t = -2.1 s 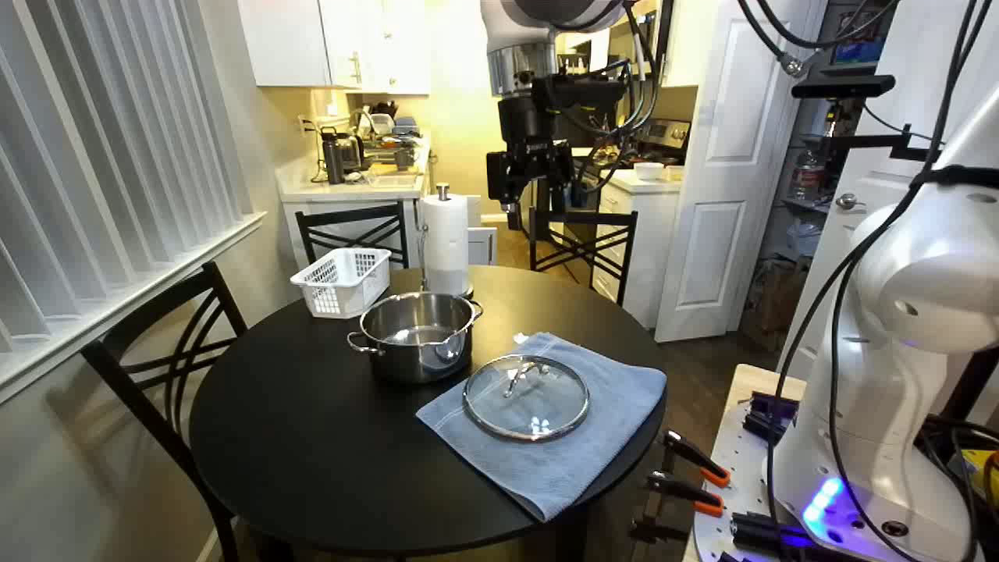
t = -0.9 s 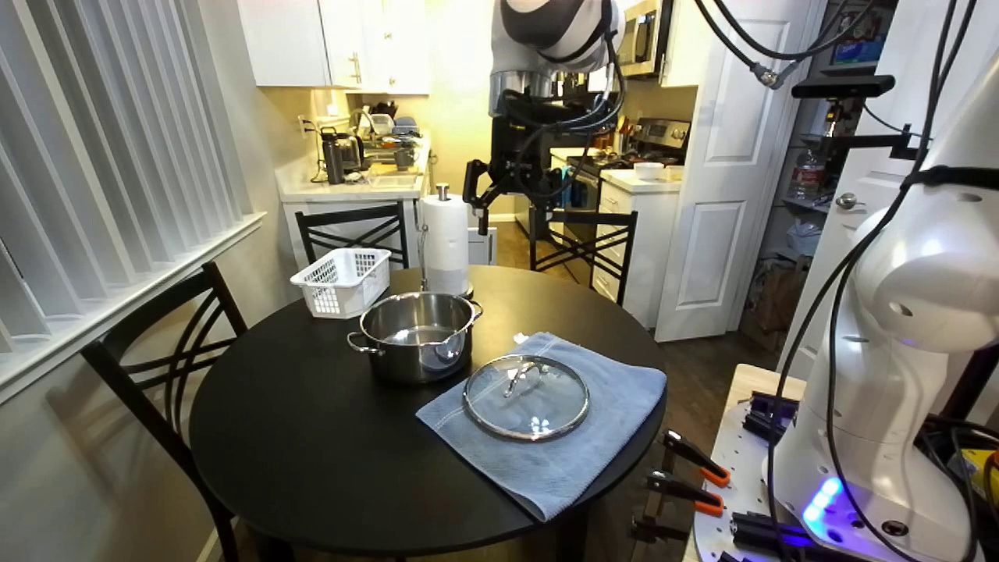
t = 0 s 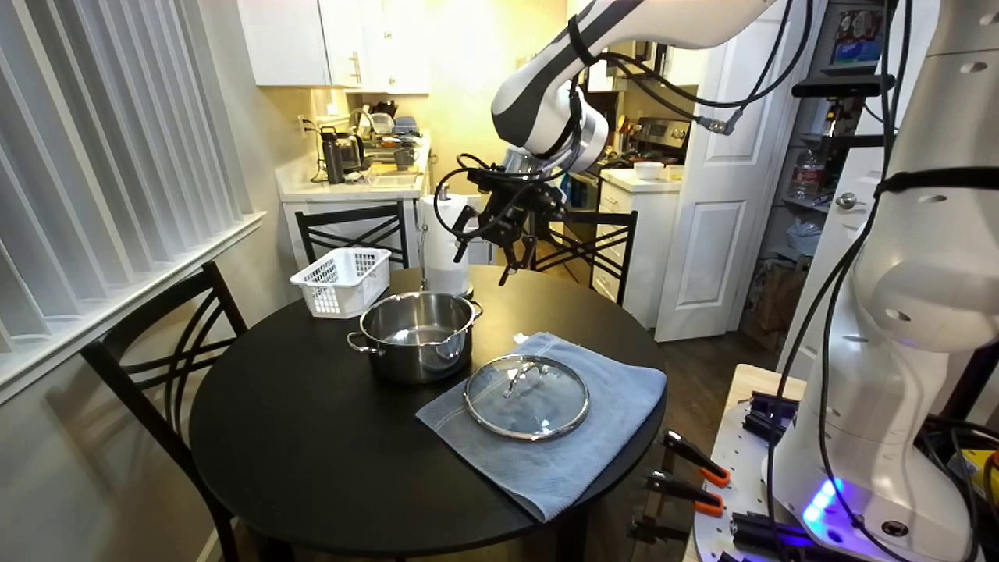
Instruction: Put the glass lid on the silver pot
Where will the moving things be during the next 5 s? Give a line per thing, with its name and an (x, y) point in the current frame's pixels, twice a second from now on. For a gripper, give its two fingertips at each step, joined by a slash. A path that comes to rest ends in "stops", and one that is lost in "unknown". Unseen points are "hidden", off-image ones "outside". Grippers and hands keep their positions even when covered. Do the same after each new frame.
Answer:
gripper: (499, 285)/(459, 264) (512, 303)/(482, 278) (557, 343)/(527, 321) (557, 343)/(527, 321) (558, 356)/(527, 336) (548, 377)/(516, 357) (548, 373)/(520, 354) (552, 381)/(523, 363) stops

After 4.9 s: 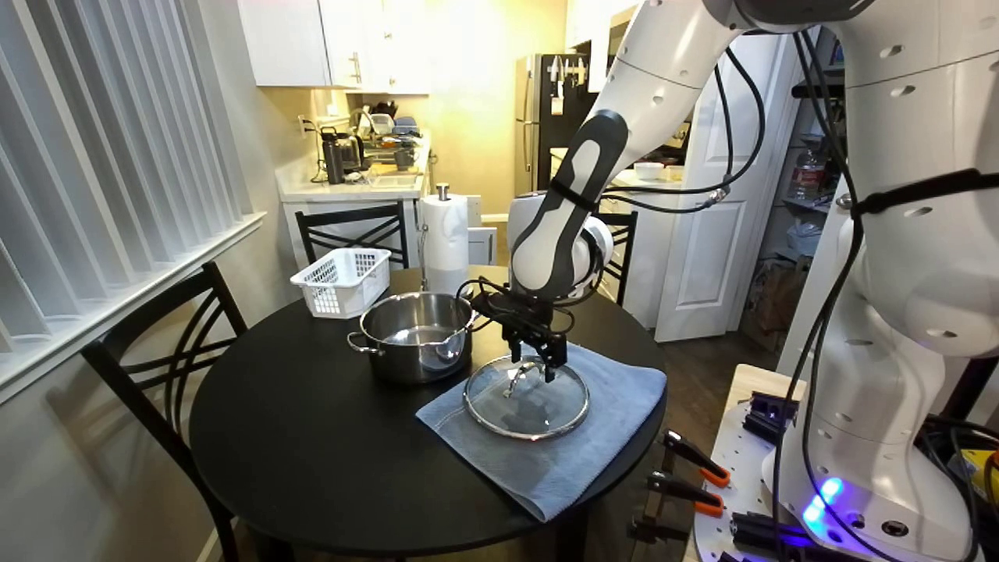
glass lid: (526, 397) (526, 397) (529, 398) (532, 394) (531, 384) (517, 361) (494, 337) (467, 312) (438, 301) (428, 284) (432, 296)
gripper: (548, 380)/(518, 362) (541, 380)/(524, 370) (534, 376)/(528, 373) (535, 376)/(529, 372) (539, 365)/(534, 361) (525, 339)/(519, 335) (498, 310)/(492, 306) (473, 287)/(468, 283) (443, 280)/(439, 276) (433, 263)/(430, 260) (436, 276)/(434, 273)

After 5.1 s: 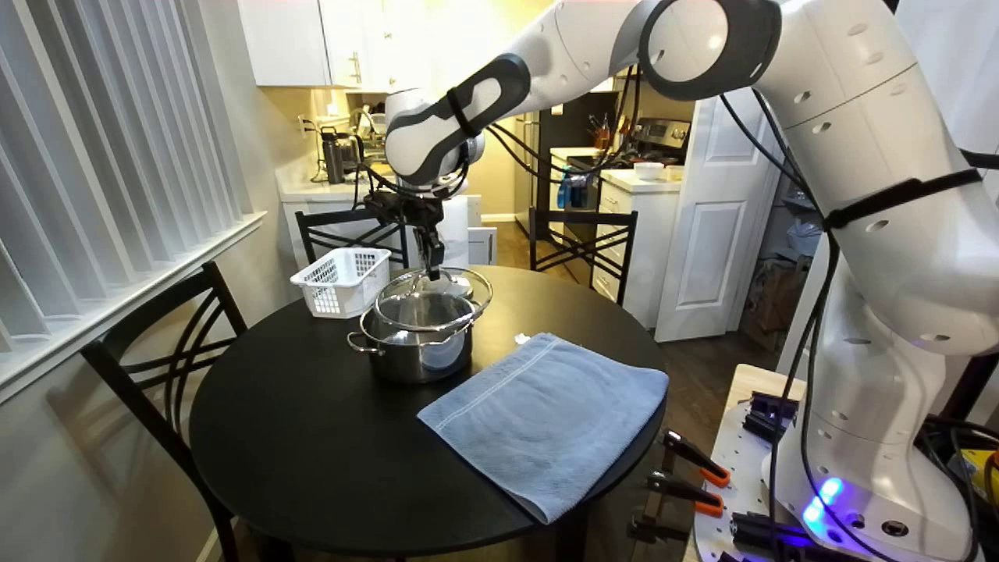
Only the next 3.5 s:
glass lid: (432, 298) (427, 310) (419, 311) stops
gripper: (435, 279)/(433, 276) (429, 291)/(427, 288) (422, 292)/(421, 289) (420, 293)/(419, 290) (419, 295)/(418, 292) (423, 298)/(422, 295) (420, 289)/(416, 281) (419, 281)/(412, 268)

